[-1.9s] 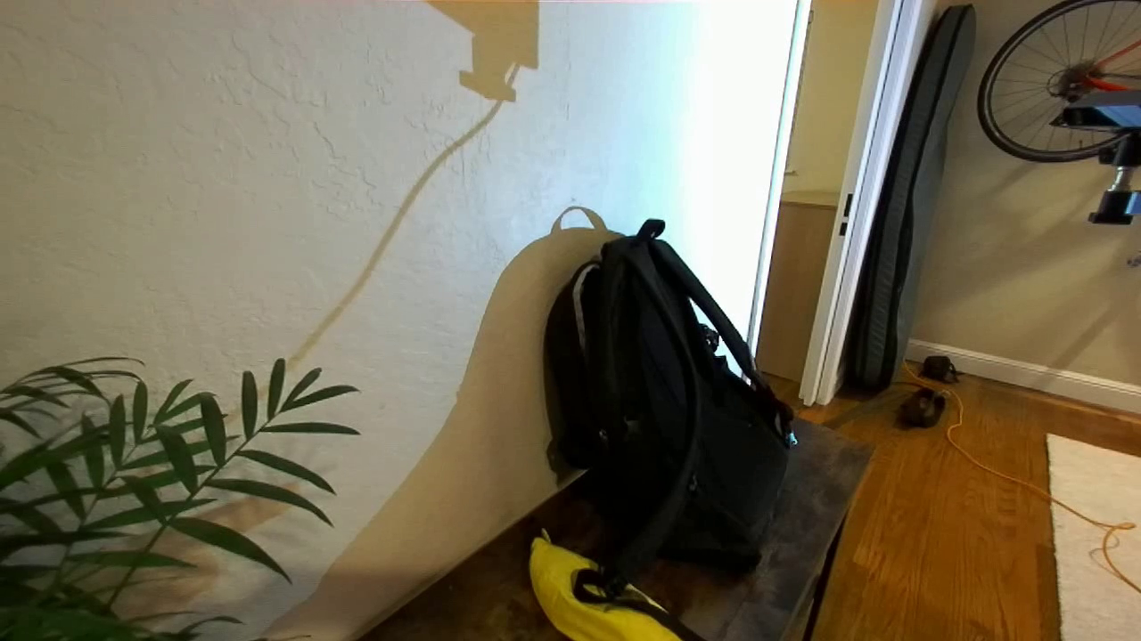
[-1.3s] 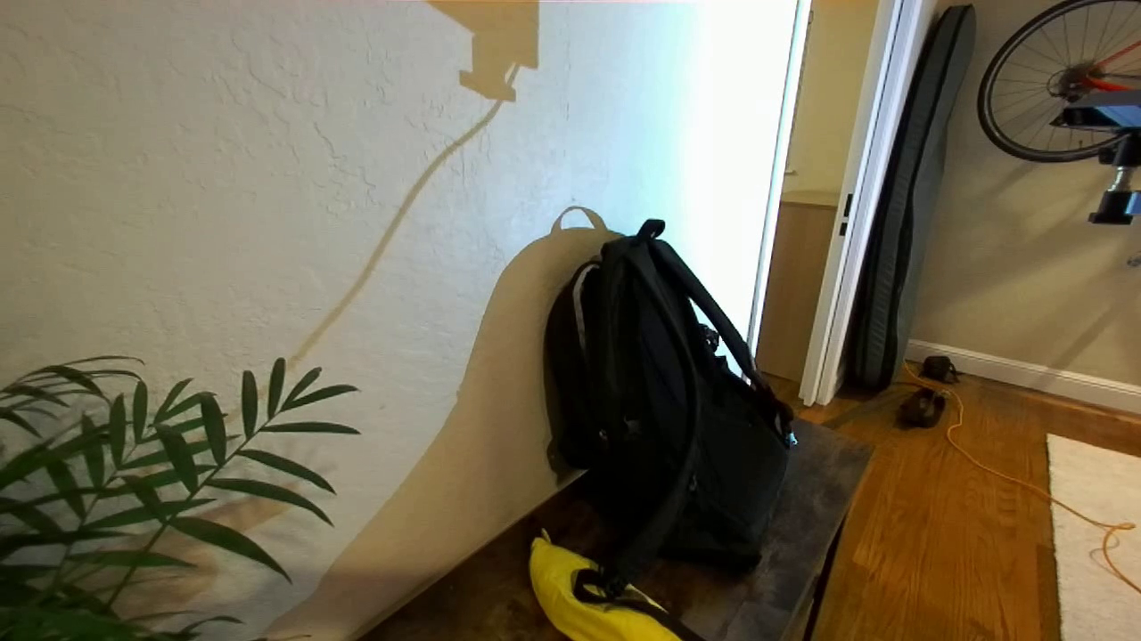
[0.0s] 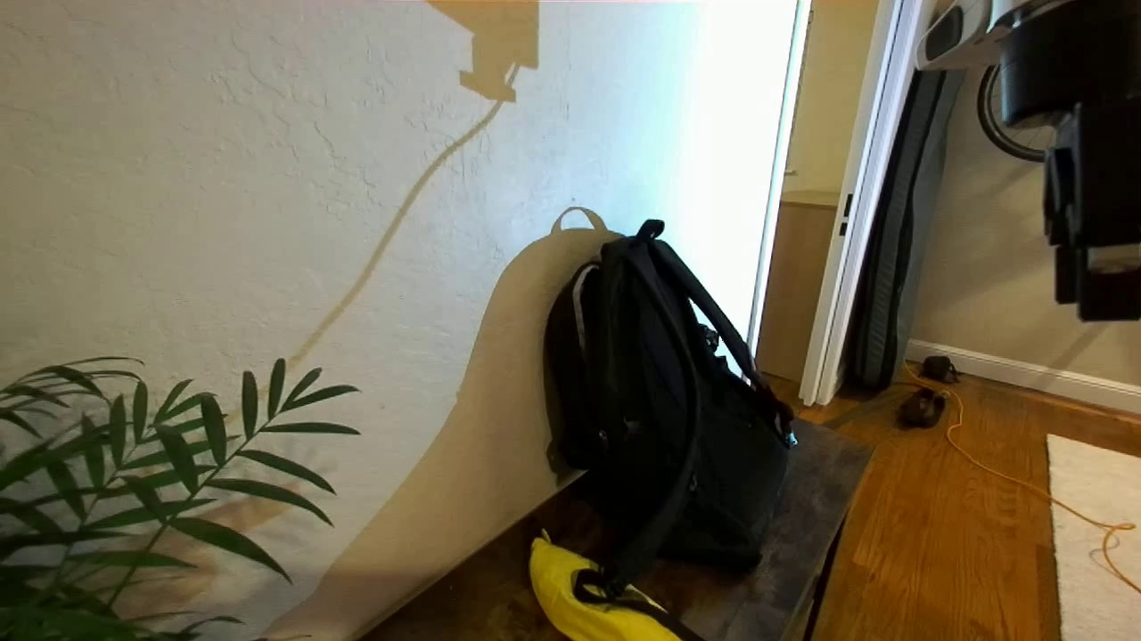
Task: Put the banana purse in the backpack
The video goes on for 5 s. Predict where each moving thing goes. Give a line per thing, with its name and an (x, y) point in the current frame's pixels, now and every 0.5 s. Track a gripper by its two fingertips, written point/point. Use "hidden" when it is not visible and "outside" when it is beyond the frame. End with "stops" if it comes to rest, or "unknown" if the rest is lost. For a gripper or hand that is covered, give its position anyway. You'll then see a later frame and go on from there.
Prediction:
gripper: (1073, 299)/(1101, 314) (1072, 298)/(1099, 313) (1001, 321)/(1003, 341) (915, 402)/(886, 434) (874, 433)/(837, 469) (872, 434)/(835, 469) (828, 439)/(789, 472) (764, 454)/(729, 489) (721, 457)/(676, 488) (716, 462)/(670, 493) (708, 463)/(662, 494)

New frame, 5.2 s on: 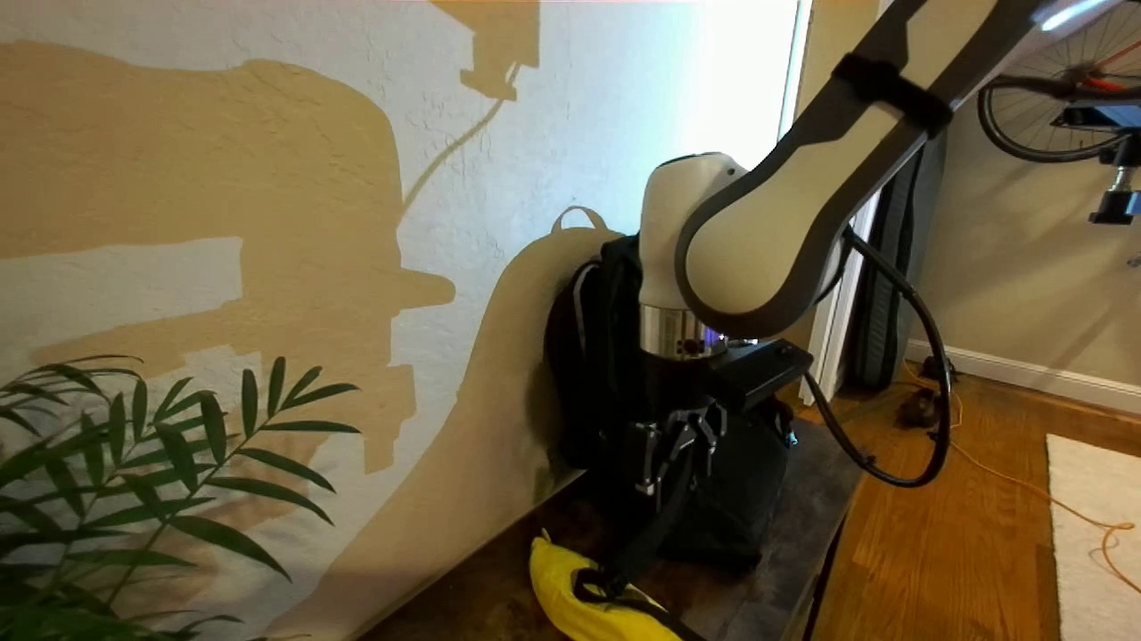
gripper: (698, 474)/(652, 507) (666, 507)/(623, 548) (627, 515)/(583, 559) (604, 522)/(562, 568) (592, 523)/(553, 567) (590, 532)/(551, 573) (584, 524)/(543, 564) (582, 526)/(542, 566) (594, 550)/(553, 594) (606, 566)/(565, 612) (604, 569)/(563, 616)

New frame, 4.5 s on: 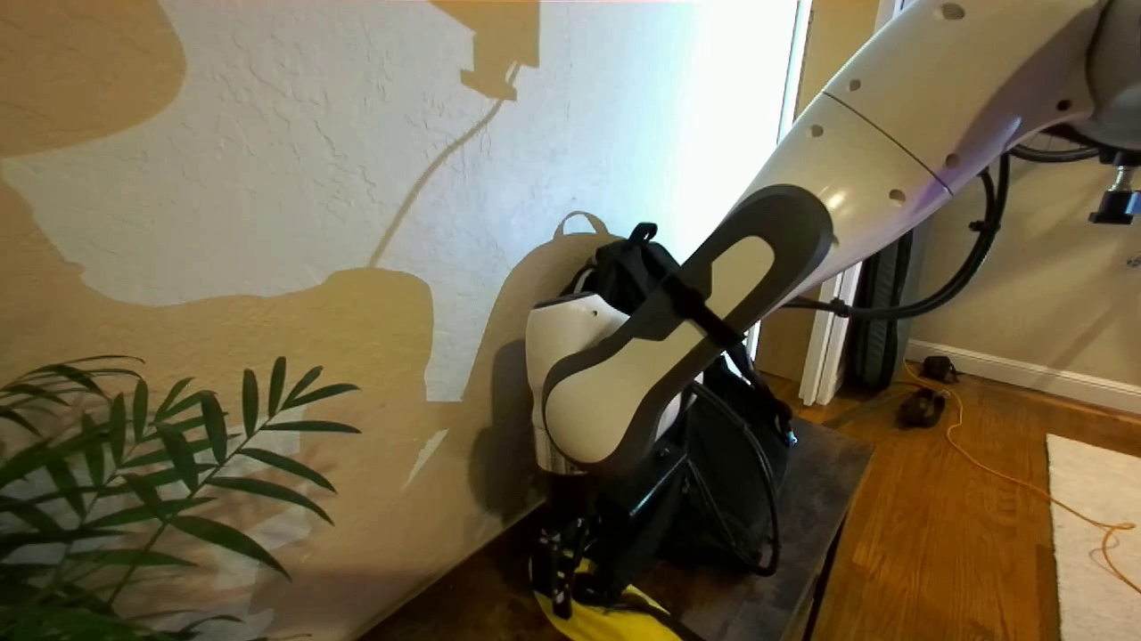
yellow banana purse: (599, 604) (599, 604) (599, 604) (597, 604) (575, 600) (551, 596) (541, 573) (542, 533) (558, 482) (580, 420) (591, 377)
gripper: (606, 566)/(565, 612) (604, 569)/(563, 616) (605, 580)/(570, 621) (592, 595)/(573, 618) (574, 596)/(564, 608) (548, 601)/(541, 610) (531, 573)/(523, 583) (524, 520)/(517, 529) (551, 469)/(542, 476) (571, 399)/(560, 405) (587, 353)/(576, 357)

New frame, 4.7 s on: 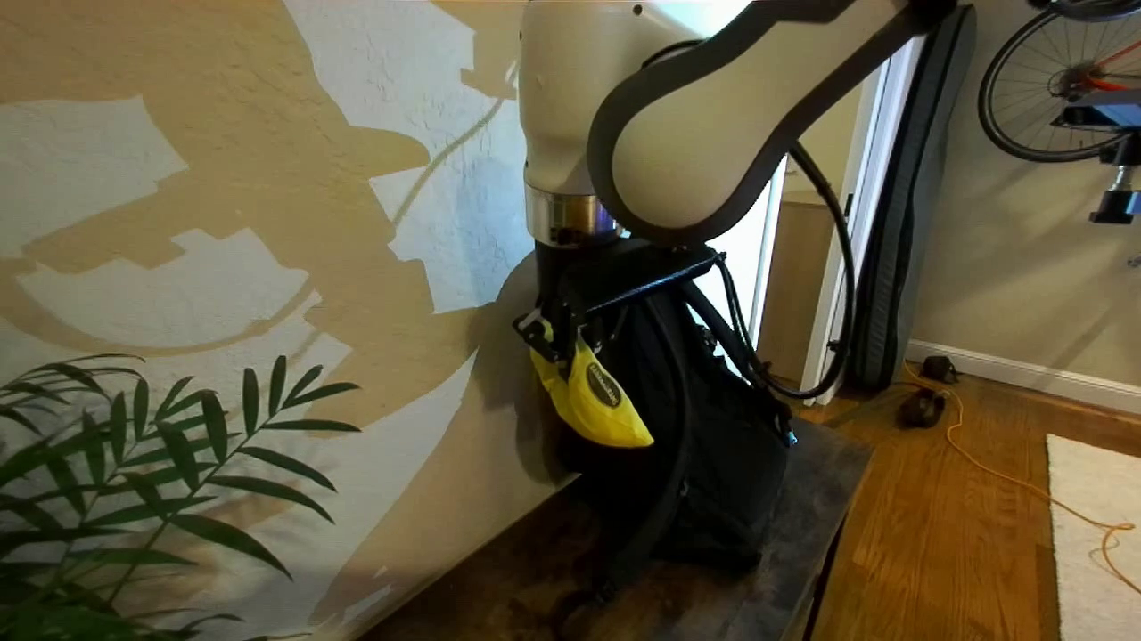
yellow banana purse: (587, 390) (594, 370) (597, 379) (603, 404) (607, 396) (606, 375) (587, 382) (573, 383) (572, 369) (574, 360) (588, 358)
gripper: (578, 371)/(567, 376) (591, 347)/(580, 350) (589, 347)/(576, 349) (599, 379)/(587, 383) (604, 371)/(591, 375) (604, 349)/(592, 352) (590, 354)/(578, 356) (579, 357)/(568, 357) (582, 340)/(571, 339) (584, 329)/(574, 328) (600, 324)/(589, 323)

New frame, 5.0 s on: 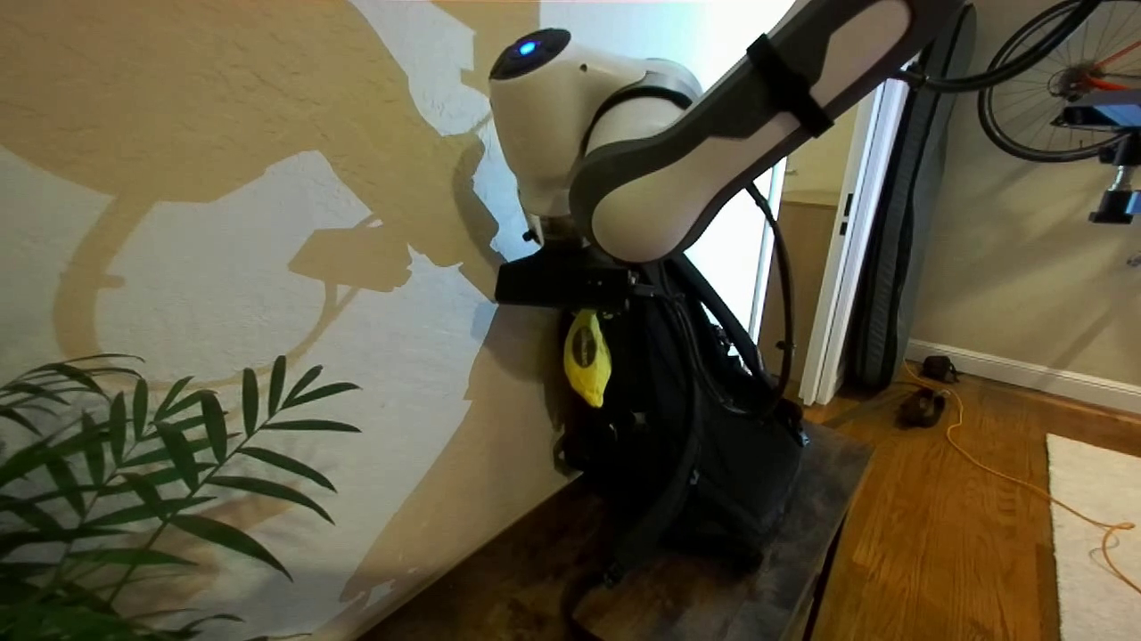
yellow banana purse: (588, 358) (608, 356) (618, 359) (625, 362) (619, 369) (617, 364) (621, 355) (622, 361) (623, 368) (633, 389) (640, 407)
black backpack: (679, 408) (688, 404) (694, 403) (701, 402) stops
gripper: (600, 324)/(589, 323) (620, 321)/(609, 320) (629, 321)/(618, 321) (634, 339)/(624, 340) (625, 356)/(615, 356) (628, 340)/(618, 341) (633, 323)/(624, 325) (631, 317)/(623, 321) (628, 322)/(615, 329) (633, 313)/(610, 327) (619, 315)/(610, 321)

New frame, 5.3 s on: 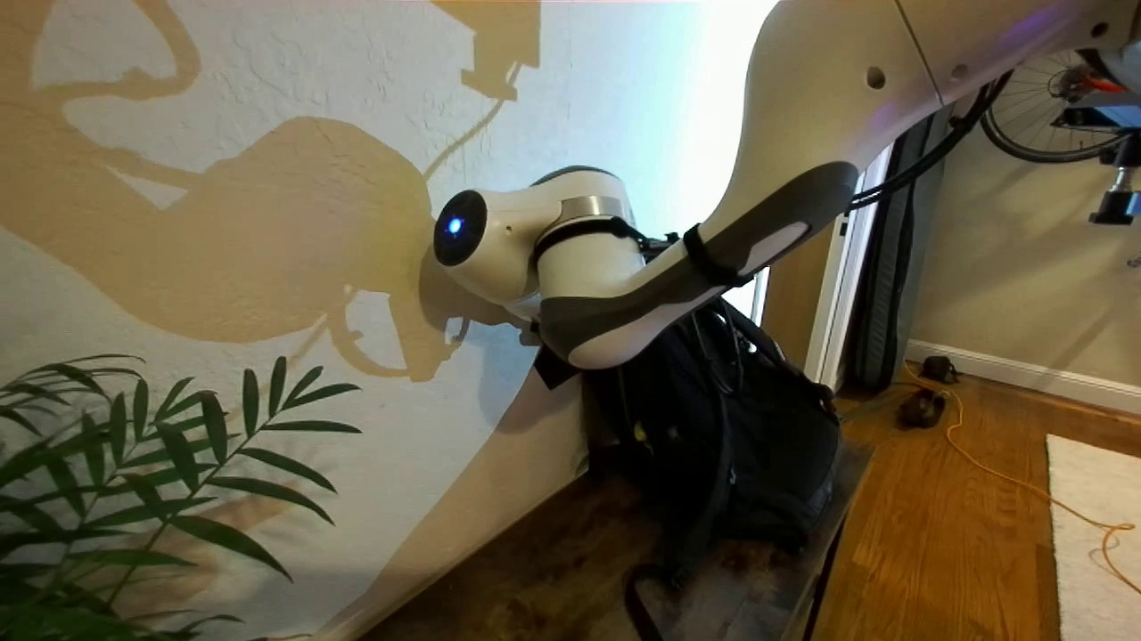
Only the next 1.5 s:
gripper: (616, 322)/(595, 336) (598, 368)/(549, 399) (592, 373)/(536, 410) (625, 372)/(571, 410)

